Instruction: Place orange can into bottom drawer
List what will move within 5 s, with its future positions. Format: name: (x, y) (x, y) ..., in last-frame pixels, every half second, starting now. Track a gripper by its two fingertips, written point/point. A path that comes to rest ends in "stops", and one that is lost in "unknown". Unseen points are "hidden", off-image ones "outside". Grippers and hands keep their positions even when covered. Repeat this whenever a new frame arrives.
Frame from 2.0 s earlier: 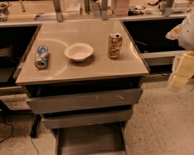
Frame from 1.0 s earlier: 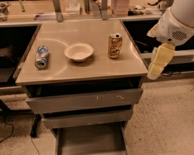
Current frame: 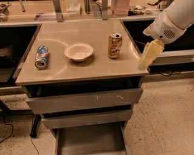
robot gripper: (141, 68)/(144, 32) (129, 59)/(139, 31) (122, 51)/(133, 29) (117, 49)/(129, 29) (114, 50)/(124, 32) (111, 52)/(119, 35) (109, 53)/(116, 37) (109, 51)/(115, 38) (109, 49)/(113, 40) (109, 48)/(113, 39) (112, 48)/(116, 38)

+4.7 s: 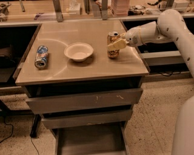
orange can: (113, 45) (120, 44) (124, 53) (125, 63) (126, 71) (126, 87) (124, 97) (119, 103) (108, 115) (103, 123) (102, 125)
robot gripper: (108, 48)/(112, 39) (114, 49)/(118, 38) (116, 58)/(120, 47) (117, 67)/(121, 55) (116, 74)/(121, 63) (115, 90)/(121, 80) (113, 100)/(119, 91) (109, 105)/(114, 97) (99, 115)/(104, 110) (95, 122)/(100, 118) (95, 124)/(100, 121)

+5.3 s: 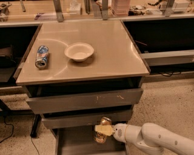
orange can: (103, 130) (103, 135) (102, 139) (98, 139) (95, 141) (92, 143) (91, 144) (89, 147) stops
robot gripper: (96, 128)/(100, 127) (96, 133)/(100, 133) (96, 135)/(99, 137) (92, 135)/(95, 138) (90, 136)/(92, 141) (88, 138)/(90, 143) (88, 139)/(89, 145) (86, 141)/(87, 147) stops

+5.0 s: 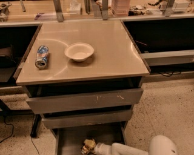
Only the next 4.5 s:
orange can: (88, 147) (75, 135) (69, 130) stops
robot gripper: (85, 141)/(86, 148) (84, 140)/(88, 149) (84, 139)/(89, 149) (84, 138)/(89, 149) (84, 138)/(89, 149) (82, 137)/(89, 147) (78, 136)/(86, 147) (88, 136)/(95, 148) (98, 137)/(104, 150) (104, 137)/(110, 151)

